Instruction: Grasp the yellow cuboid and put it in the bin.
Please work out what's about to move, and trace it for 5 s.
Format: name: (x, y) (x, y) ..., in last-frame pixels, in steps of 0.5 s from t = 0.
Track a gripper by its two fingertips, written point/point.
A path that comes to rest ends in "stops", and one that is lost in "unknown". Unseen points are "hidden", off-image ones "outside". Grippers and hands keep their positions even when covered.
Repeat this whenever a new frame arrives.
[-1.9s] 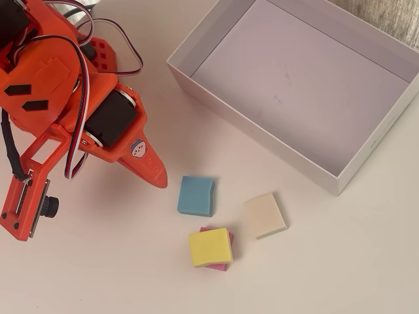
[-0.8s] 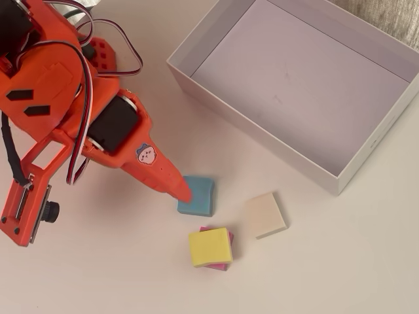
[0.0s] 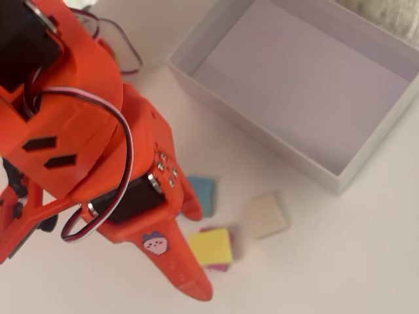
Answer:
yellow cuboid: (210, 247) (210, 247) (210, 247) (211, 246) (211, 242) (225, 208) (263, 132) (301, 56) (307, 74) (313, 92) (319, 111)
gripper: (202, 217)/(211, 284) (180, 218)/(188, 281) (192, 222)/(201, 279) (204, 223)/(213, 266) (207, 226)/(214, 255) (208, 229)/(213, 247) (242, 215)/(254, 229) (288, 61)/(306, 51) (304, 74)/(361, 31) (264, 188)/(287, 121) (163, 232)/(178, 247)

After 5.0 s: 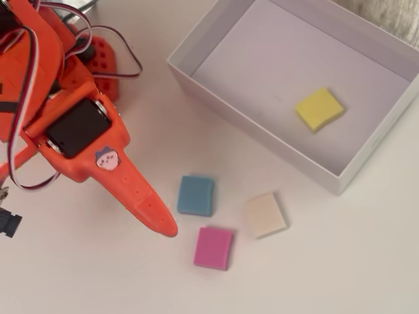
gripper: (163, 232)/(178, 247) (162, 210)/(168, 217) (162, 207)/(163, 207) stops

